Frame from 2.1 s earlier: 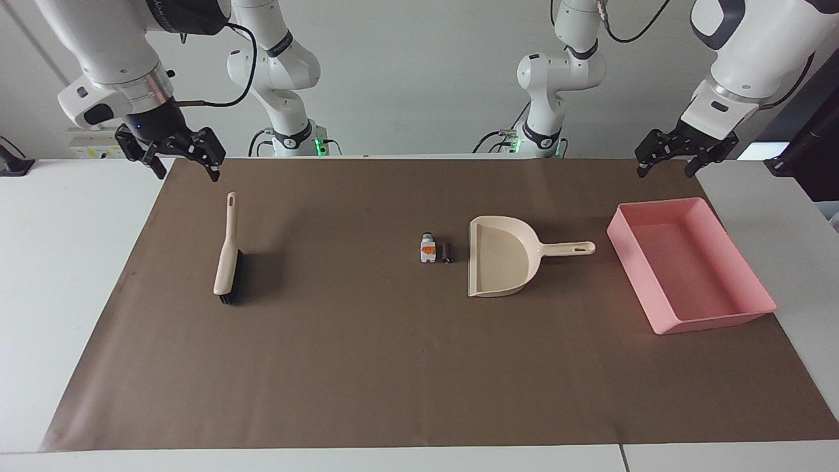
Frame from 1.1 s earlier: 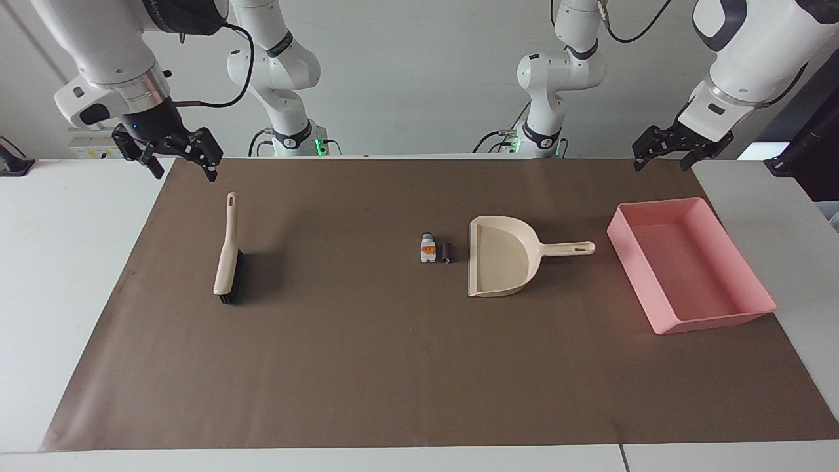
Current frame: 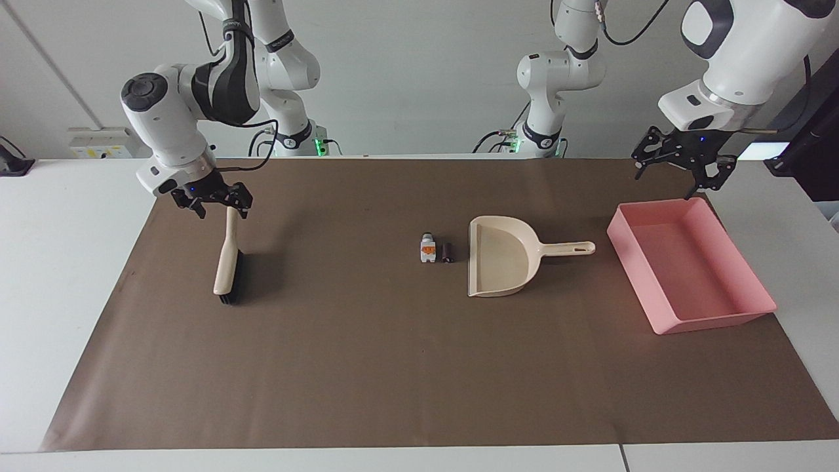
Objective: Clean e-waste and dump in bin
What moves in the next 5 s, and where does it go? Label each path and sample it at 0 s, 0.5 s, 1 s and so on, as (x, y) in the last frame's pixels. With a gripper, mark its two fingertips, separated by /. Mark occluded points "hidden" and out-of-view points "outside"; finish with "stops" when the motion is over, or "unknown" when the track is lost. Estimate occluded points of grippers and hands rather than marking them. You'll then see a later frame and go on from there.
beige hand brush: (228, 257) (228, 257) (228, 257) (228, 257) (228, 257) (241, 252) (287, 242) (361, 233) (394, 234) (430, 236) (471, 230)
small white labelled component: (427, 248) (427, 248) (427, 248) (427, 248) (427, 248) (427, 248) (427, 248) (427, 248) (427, 248) (448, 247) (485, 243)
small black component: (446, 252) (446, 252) (446, 252) (446, 252) (446, 252) (446, 252) (446, 252) (446, 252) (446, 252) (463, 251) (508, 250)
robot's left gripper: (642, 176)/(688, 194) (617, 200)/(641, 231) (575, 227)/(587, 256) (560, 237)/(568, 265) (552, 240)/(561, 266) (549, 245)/(554, 259) (557, 243)/(561, 253) (567, 243)/(570, 254) (558, 241)/(559, 252) stops
robot's right gripper: (204, 216)/(243, 216) (209, 222)/(244, 219) (216, 224)/(250, 221) (219, 224)/(250, 221) (229, 224)/(240, 223) (229, 218)/(238, 217) (293, 199)/(303, 200) (363, 197)/(373, 198) (394, 199)/(403, 199) (423, 204)/(432, 204) (475, 199)/(483, 198)

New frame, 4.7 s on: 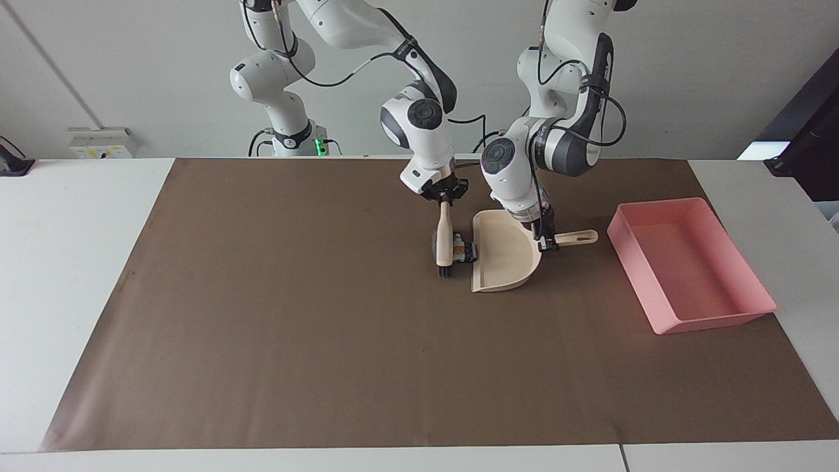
beige hand brush: (444, 236) (482, 227) (480, 215) (449, 205) (365, 208) (268, 237) (210, 257) (207, 263) (211, 262) stops
beige dustpan: (511, 249) (511, 249) (511, 249) (522, 247) (536, 250) (581, 244) (633, 229) (688, 216) (735, 219) (754, 224) (768, 227)
small white labelled component: (458, 246) (497, 241) (497, 243) (507, 241) (517, 245) (559, 241) (610, 226) (665, 212) (710, 217) (709, 223) (688, 235)
small black component: (471, 250) (522, 249) (509, 249) (517, 247) (529, 250) (574, 245) (633, 230) (700, 217) (752, 219) (737, 224) (712, 241)
robot's left gripper: (554, 239)/(556, 250) (554, 238)/(556, 249) (554, 238)/(556, 249) (566, 234)/(568, 245) (578, 237)/(581, 249) (622, 229)/(628, 240) (682, 210)/(690, 221) (735, 194)/(745, 204) (783, 195)/(794, 206) (806, 191)/(817, 202) (826, 199)/(836, 210)
robot's right gripper: (442, 205)/(451, 204) (482, 196)/(491, 195) (476, 179)/(485, 178) (443, 170)/(453, 169) (367, 168)/(377, 168) (268, 190)/(280, 190) (208, 219)/(219, 219) (214, 223)/(224, 222) stops

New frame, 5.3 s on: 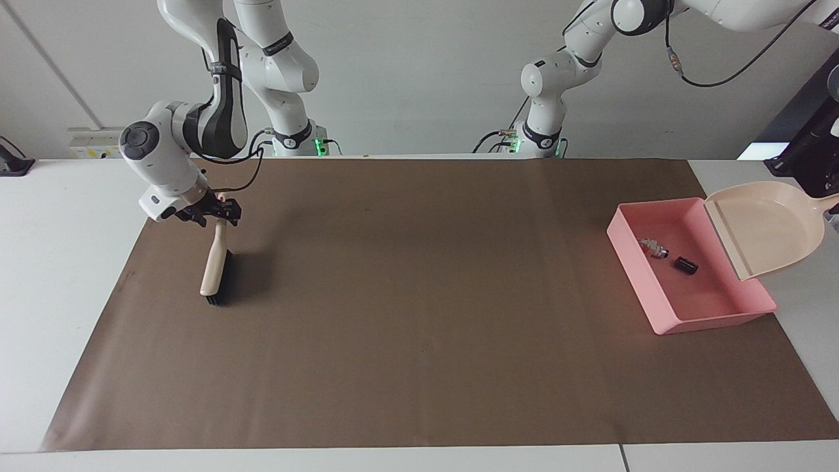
beige dustpan: (771, 227) (744, 210) (685, 212) (608, 228) (550, 242) (529, 252) (514, 253) (506, 256) stops
robot's left gripper: (830, 197)/(838, 209) (810, 185)/(817, 197) (745, 198)/(748, 211) (653, 219)/(654, 231) (584, 231)/(585, 243) (570, 244)/(572, 255) (553, 248)/(555, 259) (546, 243)/(550, 258) (555, 222)/(576, 249) (607, 214)/(645, 224) (652, 201)/(695, 205)
robot's right gripper: (206, 225)/(233, 224) (175, 226)/(215, 226) (206, 208)/(246, 216) (193, 182)/(237, 190) (187, 186)/(232, 192) (193, 186)/(238, 192) (189, 181)/(235, 187) stops

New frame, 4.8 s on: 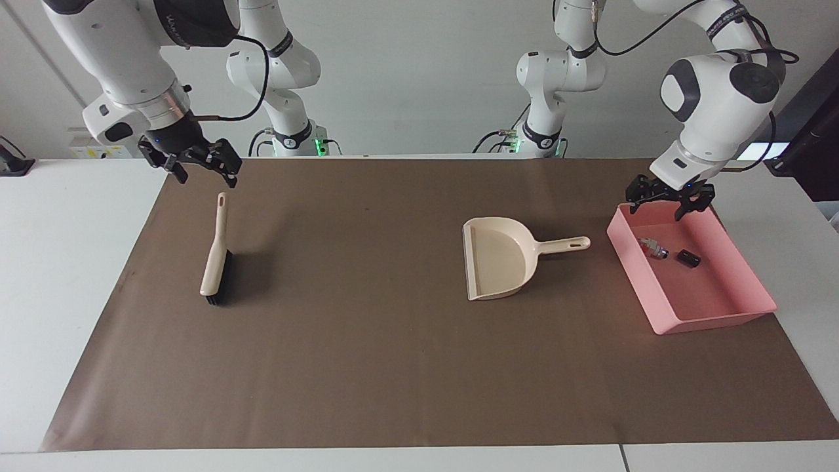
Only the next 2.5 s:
robot's left gripper: (636, 211)/(677, 217) (658, 200)/(700, 200) (656, 199)/(695, 195) (658, 198)/(697, 193) (656, 194)/(696, 189) (658, 191)/(698, 186)

